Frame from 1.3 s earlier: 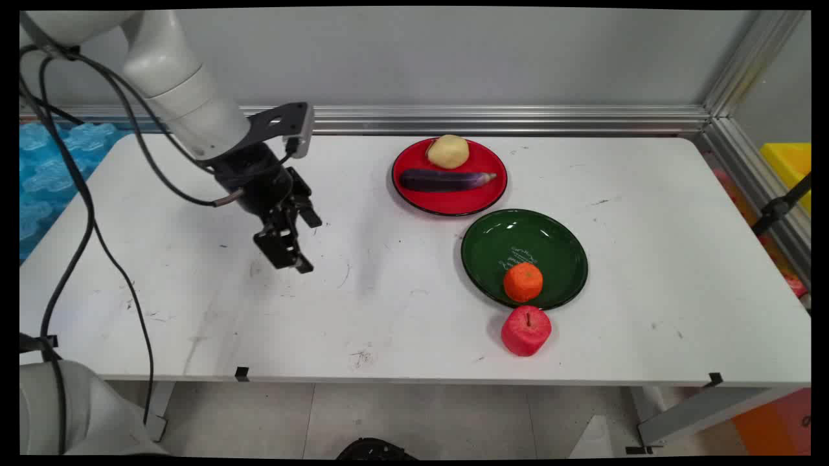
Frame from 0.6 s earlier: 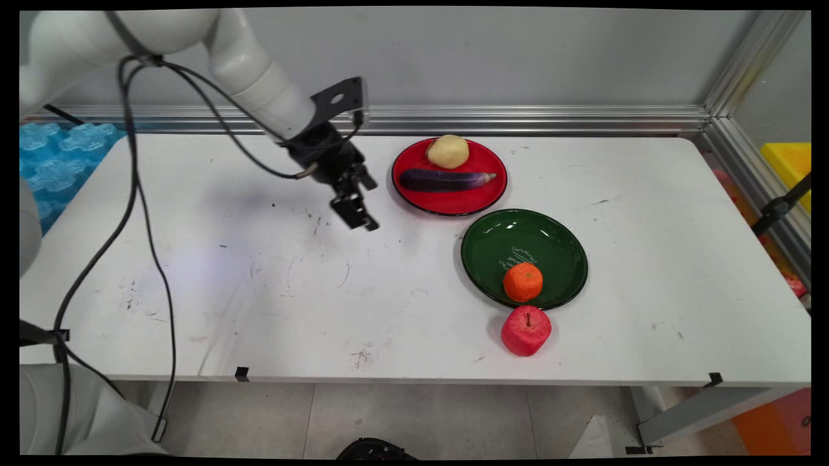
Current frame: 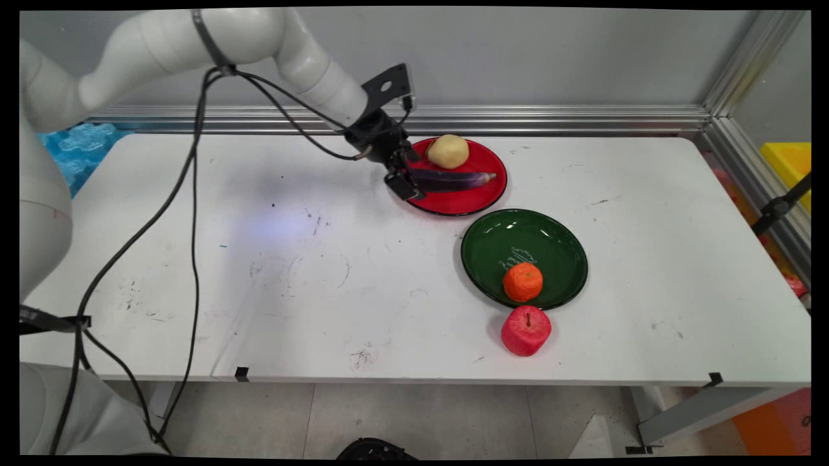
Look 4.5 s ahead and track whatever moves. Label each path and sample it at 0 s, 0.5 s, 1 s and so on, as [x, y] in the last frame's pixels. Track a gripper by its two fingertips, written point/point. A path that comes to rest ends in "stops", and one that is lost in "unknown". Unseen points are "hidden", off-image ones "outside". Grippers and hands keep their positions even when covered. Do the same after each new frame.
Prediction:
purple eggplant: [444, 181] [444, 181] [444, 181] [444, 179] [444, 173] [469, 185] [493, 197] [515, 210] [522, 227] [525, 233]
gripper: [421, 197]/[417, 159] [430, 194]/[428, 164] [438, 192]/[439, 168] [444, 188]/[447, 169] [444, 181]/[447, 164] [470, 193]/[472, 176] [495, 204]/[498, 188] [518, 217]/[520, 202] [525, 235]/[528, 219] [528, 241]/[531, 226]

